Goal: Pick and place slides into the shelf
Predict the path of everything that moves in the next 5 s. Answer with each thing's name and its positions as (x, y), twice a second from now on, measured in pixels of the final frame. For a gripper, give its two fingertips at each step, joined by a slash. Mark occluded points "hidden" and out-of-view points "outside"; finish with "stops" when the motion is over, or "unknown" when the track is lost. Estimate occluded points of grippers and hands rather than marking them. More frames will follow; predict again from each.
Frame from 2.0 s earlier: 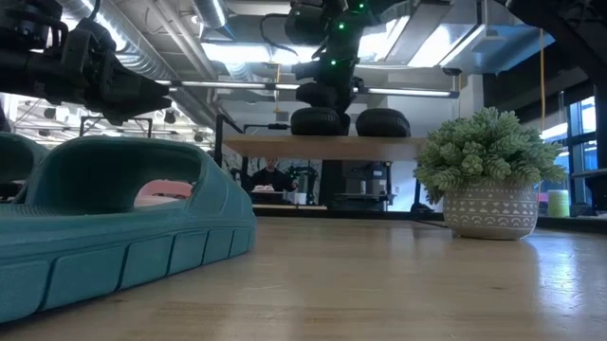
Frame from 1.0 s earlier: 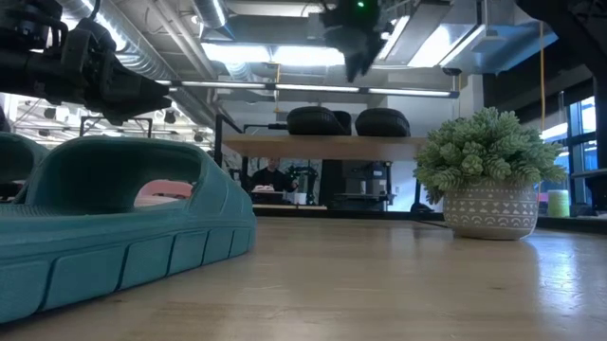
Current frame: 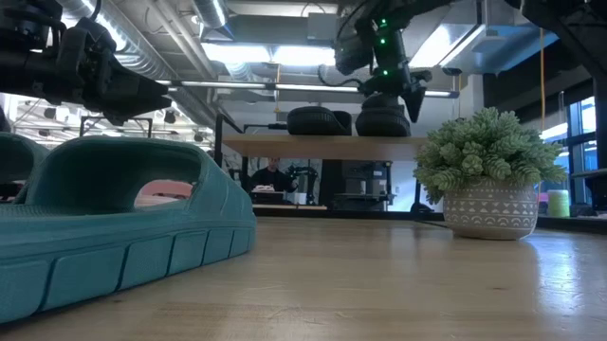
black slide sandal: (319, 121) (312, 120) (292, 118) (292, 118) (292, 118) (292, 118) (292, 118) (298, 119) (301, 119) stops
black slide sandal: (382, 123) (375, 122) (358, 118) (358, 118) (358, 118) (358, 118) (358, 118) (363, 118) stops
wooden shelf with black metal frame: (328, 168) (325, 168) (316, 169) (316, 169) (316, 169) (316, 169) (316, 169) (320, 169) stops
robot's right gripper: (401, 134)/(414, 123) (391, 135)/(404, 126) (371, 134)/(384, 127) (363, 121)/(377, 114) (291, 55)/(302, 63) (240, 82)/(252, 86) (238, 104)/(249, 105) (256, 118)/(264, 118) (274, 114)/(280, 115) (248, 104)/(256, 104) (266, 121)/(273, 116)

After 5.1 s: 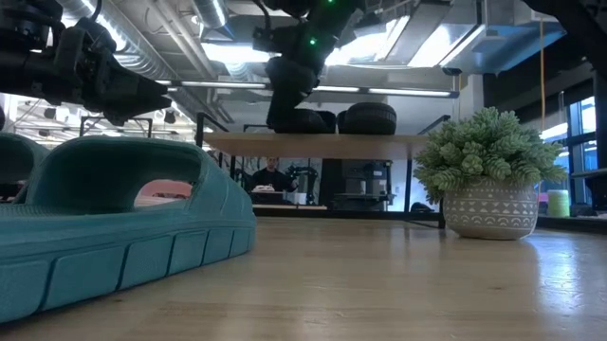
robot's left gripper: (171, 104)/(167, 94) (171, 104)/(167, 94) (171, 104)/(167, 94) (171, 104)/(167, 93) (171, 101)/(167, 90) (171, 101)/(167, 90) (169, 54)/(159, 45) outside outside outside outside
robot's right gripper: (272, 125)/(278, 120) (283, 125)/(289, 120) (297, 37)/(301, 45) outside/(332, 13) (422, 8)/(415, 22) (451, 35)/(444, 43) (472, 49)/(465, 61) (471, 41)/(465, 55) (471, 41)/(465, 55) (473, 54)/(467, 69) (474, 57)/(468, 72)

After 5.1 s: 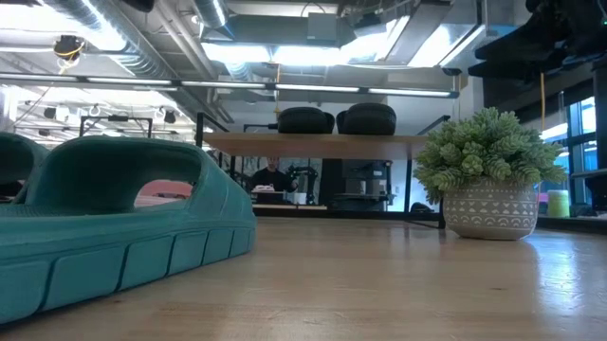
teal slide sandal: (11, 188) (11, 188) (11, 188) (11, 188) (12, 188) (13, 189) (14, 189) (23, 176) (65, 111) (136, 104) (176, 112)
robot's left gripper: outside outside (107, 62)/(47, 44) (35, 152)/outside (52, 160)/(4, 182) (59, 161)/(13, 182) (55, 164)/(19, 179) (56, 163)/(55, 164) (127, 79)/(126, 79) (195, 101)/(195, 101) (230, 106)/(230, 106)
robot's right gripper: (474, 57)/(468, 72) (474, 58)/(468, 71) (474, 63)/(468, 76) (475, 71)/(468, 82) (475, 72)/(468, 83) (476, 74)/(469, 85) stops

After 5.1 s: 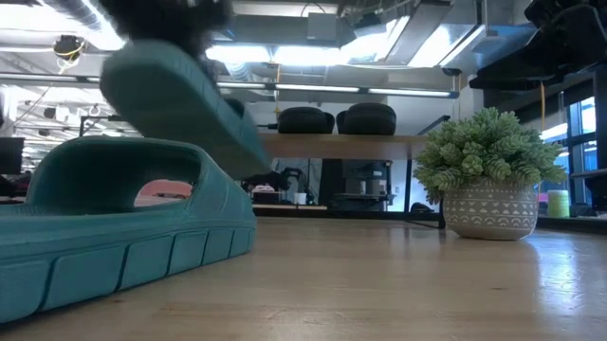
teal slide sandal: (184, 114) (193, 164) (205, 194) (212, 200) stops
robot's left gripper: (229, 120)/(229, 121) (226, 163)/(226, 163) (237, 189)/(237, 189) (236, 188)/(236, 194) (239, 181)/(238, 195) (223, 182)/(223, 196) (221, 180)/(220, 195) (221, 176)/(221, 195) (211, 161)/(209, 172) (161, 184)/(133, 173) (175, 205)/(153, 201)

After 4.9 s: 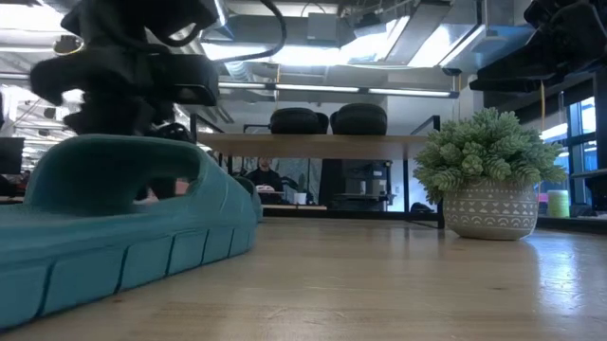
teal slide sandal: (210, 201) (215, 201) (230, 202) (237, 202) stops
robot's left gripper: (169, 206)/(144, 201) (195, 203)/(181, 203) (210, 199)/(206, 204) (211, 197)/(210, 204) (211, 155)/(190, 151) (195, 87)/(152, 75) (180, 127)/(116, 123) (192, 157)/(149, 169) (188, 159)/(141, 169) (196, 155)/(155, 167) (195, 154)/(167, 168)
robot's right gripper: (476, 77)/(469, 86) (477, 79)/(470, 88) (477, 81)/(470, 89) (477, 81)/(470, 90) (477, 81)/(470, 90) (477, 80)/(470, 90) (477, 80)/(470, 91) (481, 91)/(474, 100) stops

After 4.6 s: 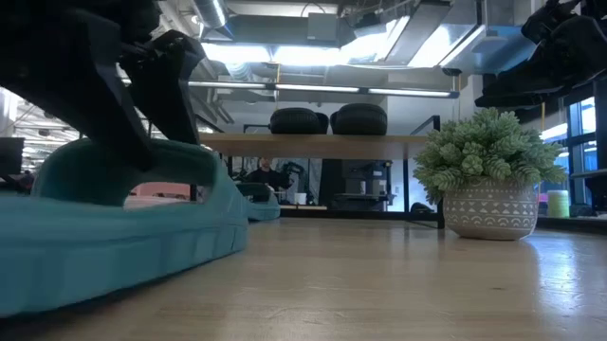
teal slide sandal: (110, 223) (110, 220) (154, 186) (197, 152) (259, 174) (282, 186) (286, 196) (288, 203) (288, 206) (288, 206) (293, 205)
robot's left gripper: (196, 154)/(157, 169) (191, 158)/(169, 168) (182, 164)/(181, 165) (248, 139)/(248, 139) (289, 147)/(289, 147) (305, 163)/(305, 163) (299, 177)/(299, 177) (300, 176)/(298, 180) (292, 172)/(287, 182) (255, 190)/(238, 193) (270, 221)/(258, 227)

